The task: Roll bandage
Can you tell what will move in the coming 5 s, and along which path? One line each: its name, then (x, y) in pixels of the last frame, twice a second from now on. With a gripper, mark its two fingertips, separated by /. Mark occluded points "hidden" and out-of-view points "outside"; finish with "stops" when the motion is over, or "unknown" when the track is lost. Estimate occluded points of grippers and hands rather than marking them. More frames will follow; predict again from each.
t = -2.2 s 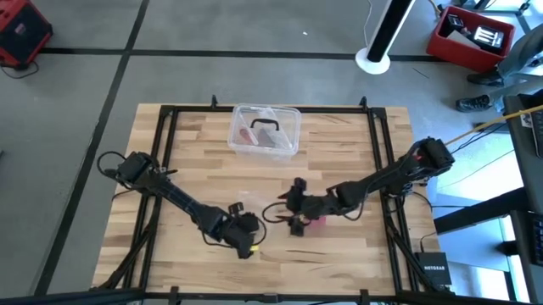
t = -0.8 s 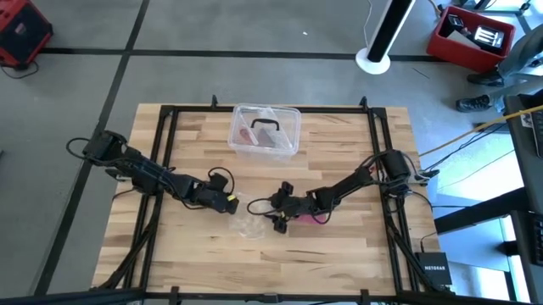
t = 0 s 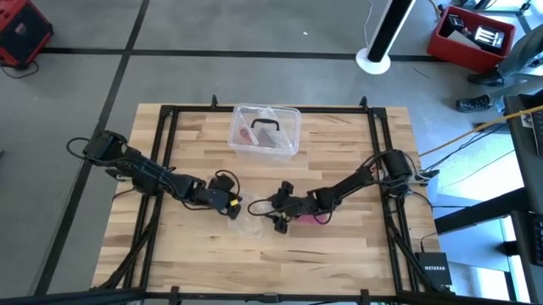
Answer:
clear zip bag: (249, 216) (259, 219) (259, 221) (260, 221) (261, 220) (261, 220) (261, 219) stops
robot's left gripper: (240, 198)/(241, 199) (256, 208)/(256, 208) (258, 210)/(258, 210) (257, 206)/(258, 208) (260, 198)/(261, 204) (262, 200)/(262, 201) stops
robot's right gripper: (264, 215)/(267, 199) (261, 211)/(262, 194) (261, 207)/(261, 202) (262, 206)/(262, 204) (262, 206)/(262, 204) (262, 205)/(262, 203) (263, 206)/(263, 204) (271, 209)/(271, 207) (289, 210)/(289, 208) (278, 209)/(278, 198) (277, 208)/(277, 198)

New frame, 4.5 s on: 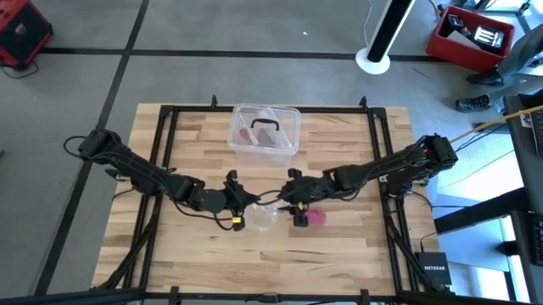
clear zip bag: (261, 215) (262, 215) (262, 214) (262, 214) (262, 214) (262, 215) (262, 211) (263, 198) (264, 185) stops
robot's left gripper: (260, 198)/(260, 198) (260, 198)/(260, 198) (260, 198)/(260, 198) (260, 198)/(260, 198) (260, 198)/(260, 198) (260, 198)/(260, 198) (259, 199)/(259, 199) (248, 165)/(250, 174) (259, 182)/(263, 191) (258, 178)/(262, 187) (259, 183)/(261, 188)
robot's right gripper: (278, 209)/(278, 198) (277, 208)/(277, 198) (277, 210)/(276, 201) (276, 210)/(276, 200) (274, 210)/(274, 200) (270, 211)/(269, 201) (271, 206)/(271, 205) (264, 182)/(264, 182) (265, 187)/(265, 187) stops

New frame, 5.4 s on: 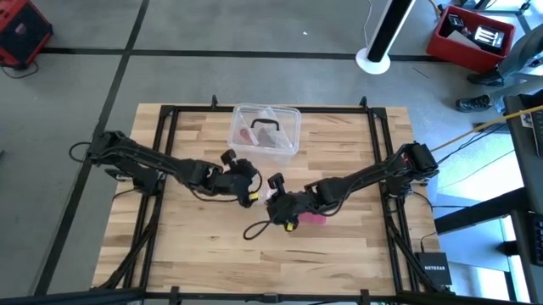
robot's left gripper: (255, 169)/(256, 170) (258, 183)/(258, 183) (259, 188)/(259, 189) stops
robot's right gripper: (266, 205)/(266, 205) (271, 208)/(271, 208) (266, 212)/(266, 210) (280, 214)/(278, 200) (305, 219)/(304, 204) (273, 219)/(270, 203) (268, 212)/(265, 198) (273, 222)/(269, 209) (265, 209)/(263, 195) (275, 230)/(270, 217) (264, 214)/(261, 201)

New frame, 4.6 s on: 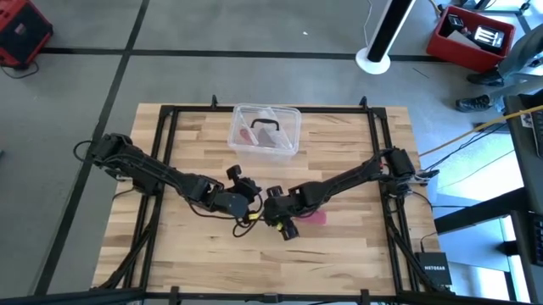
clear zip bag: (268, 194) (267, 193) (271, 195) (269, 192) (267, 194) (266, 195) (266, 195) (268, 200) (271, 197) (271, 188) (271, 178)
pink bandage roll: (311, 217) (311, 217) (311, 217) (311, 217) hidden hidden (308, 214) (283, 205) (274, 210) (274, 205) (274, 197)
robot's left gripper: (261, 187)/(261, 187) (261, 188)/(261, 188) (261, 188)/(261, 188) (261, 184)/(261, 184) (261, 186)/(261, 186) (261, 186)/(261, 186) (261, 187)/(261, 187) (272, 198)/(272, 198) (276, 197)/(276, 197) (278, 194)/(278, 194) (273, 199)/(273, 199)
robot's right gripper: (274, 227)/(269, 213) (264, 214)/(261, 200) (270, 212)/(267, 197) (297, 214)/(297, 199) (302, 225)/(303, 211) (302, 219)/(304, 206) (298, 217)/(298, 213) (270, 209)/(269, 203) (264, 218)/(263, 213) (264, 221)/(263, 216) (265, 203)/(264, 199)

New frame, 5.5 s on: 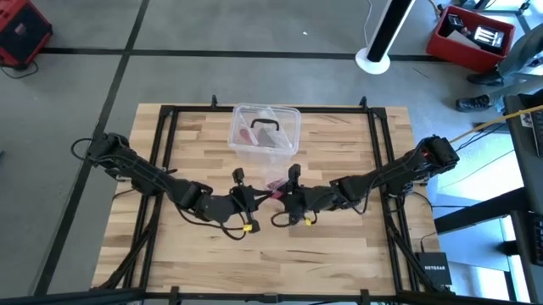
clear zip bag: (274, 178) (272, 186) (273, 194) (273, 195) (275, 197) (276, 198) (276, 200) (273, 200) (273, 185) (274, 194) (274, 202)
pink bandage roll: (277, 189) (275, 194) (274, 201) (272, 201) (274, 200) (275, 198) (274, 199) (273, 195) (274, 184) (274, 193) (274, 202)
robot's left gripper: (271, 197)/(271, 197) (275, 191)/(275, 191) (265, 190)/(265, 190) (269, 191)/(269, 191) (270, 194)/(270, 195) (271, 192)/(271, 192) (271, 192)/(271, 192) (270, 194)/(270, 194) (270, 194)/(270, 194) (267, 193)/(268, 198) (254, 200)/(256, 208)
robot's right gripper: (270, 190)/(270, 186) (269, 200)/(270, 186) (270, 209)/(270, 192) (264, 197)/(264, 195) (273, 204)/(273, 202) (279, 220)/(277, 209) (276, 212)/(275, 209) (281, 205)/(281, 205) stops

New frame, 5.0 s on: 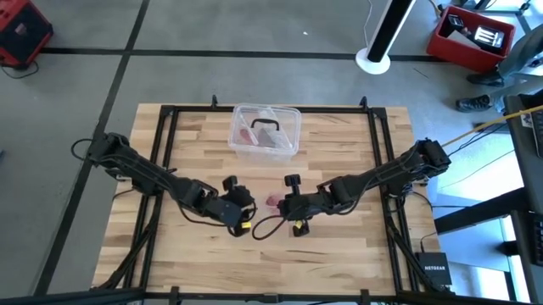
clear zip bag: (274, 202) (273, 202) (275, 203) (283, 197) (286, 191) (283, 191) (269, 200) (270, 214) (271, 218) (272, 215) (277, 212)
pink bandage roll: (274, 202) (273, 202) (274, 203) (280, 199) (283, 192) (279, 197) (265, 207) (266, 217) (271, 219) (271, 216) (277, 212)
robot's left gripper: (254, 200)/(256, 208) (261, 200)/(263, 208) (264, 199)/(264, 199) (270, 189)/(270, 189) (273, 192)/(273, 192) (273, 192)/(273, 192) (259, 202)/(259, 203) (256, 214)/(256, 214) (259, 214)/(259, 215) (255, 209)/(255, 211) (280, 185)/(282, 196)
robot's right gripper: (278, 206)/(278, 206) (278, 206)/(278, 206) (287, 202)/(287, 195) (280, 225)/(281, 211) (270, 203)/(271, 199) (269, 210)/(270, 208) (279, 221)/(278, 208) (304, 216)/(304, 203) (293, 212)/(292, 205) (291, 208)/(291, 207) (290, 204)/(290, 203)

